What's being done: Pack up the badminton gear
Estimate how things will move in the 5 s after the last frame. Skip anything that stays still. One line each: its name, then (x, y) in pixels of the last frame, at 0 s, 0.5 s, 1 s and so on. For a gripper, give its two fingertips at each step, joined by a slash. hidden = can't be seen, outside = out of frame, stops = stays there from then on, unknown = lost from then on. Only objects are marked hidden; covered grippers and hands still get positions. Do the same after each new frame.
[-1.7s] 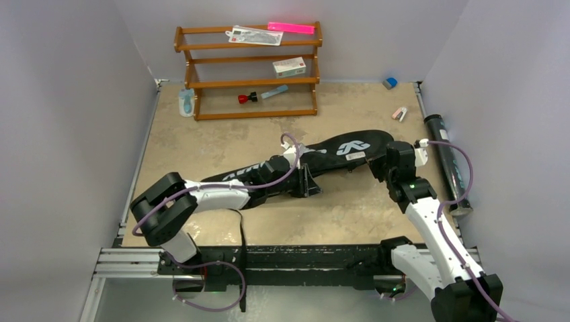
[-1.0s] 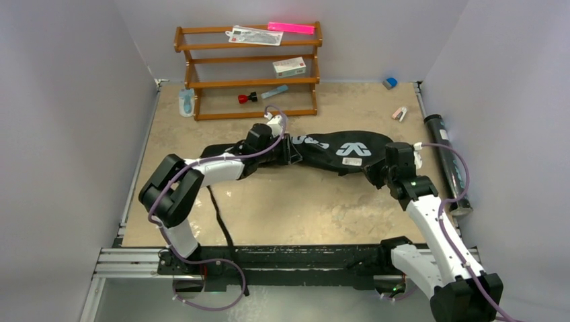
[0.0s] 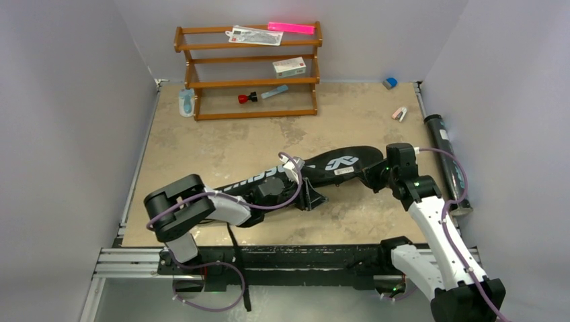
black Crossway racket bag: (295, 177) (295, 177) (296, 177) (297, 176) (298, 175) (298, 174) (298, 174) (298, 174) (298, 174) (299, 173) (302, 168)
robot's left gripper: (322, 195)/(327, 198) (338, 185)/(341, 186) (342, 182)/(343, 182) (334, 179)/(334, 179) (310, 176)/(311, 176) (333, 188)/(338, 190) (339, 181)/(342, 182) (339, 179)/(341, 179) (340, 174)/(341, 175) (333, 171)/(334, 171) (305, 171)/(306, 172)
robot's right gripper: (356, 173)/(356, 173) (355, 173)/(355, 173) (355, 172)/(355, 172) (358, 172)/(358, 172) (365, 172)/(365, 172) (364, 171)/(364, 171) (360, 171)/(360, 171) (358, 171)/(358, 171) (358, 168)/(358, 169) (360, 169)/(360, 169) (368, 171)/(368, 171)

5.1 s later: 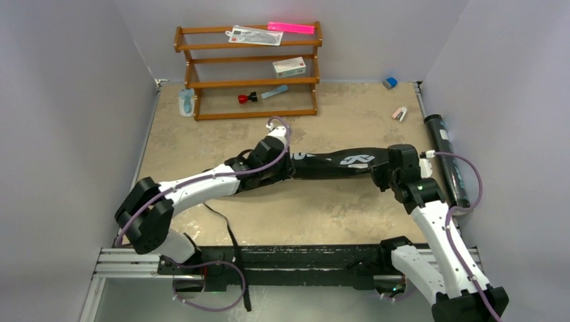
black Crossway racket bag: (304, 167) (310, 166) (321, 166) (323, 161) (321, 152) (317, 150) stops
robot's left gripper: (292, 169)/(293, 169) (252, 171)/(253, 171) (230, 168)/(231, 168) (222, 165)/(223, 165) (219, 157)/(220, 156) (196, 138)/(212, 128) (201, 180)/(218, 166) (213, 213)/(227, 204) (227, 211)/(229, 210) (255, 172)/(256, 171) (242, 129)/(264, 120)
robot's right gripper: (371, 169)/(372, 170) (393, 161)/(393, 161) (416, 163)/(416, 163) (408, 163)/(408, 163) (395, 159)/(395, 159) (383, 129)/(396, 149) (379, 146)/(393, 164) (379, 150)/(392, 167) stops

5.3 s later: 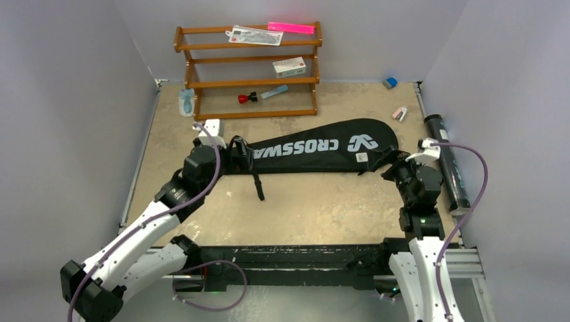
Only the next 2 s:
robot's left gripper: (224, 149)/(251, 150) (206, 154)/(234, 155) (190, 157)/(214, 156) (192, 149)/(216, 150) (192, 148)/(217, 149)

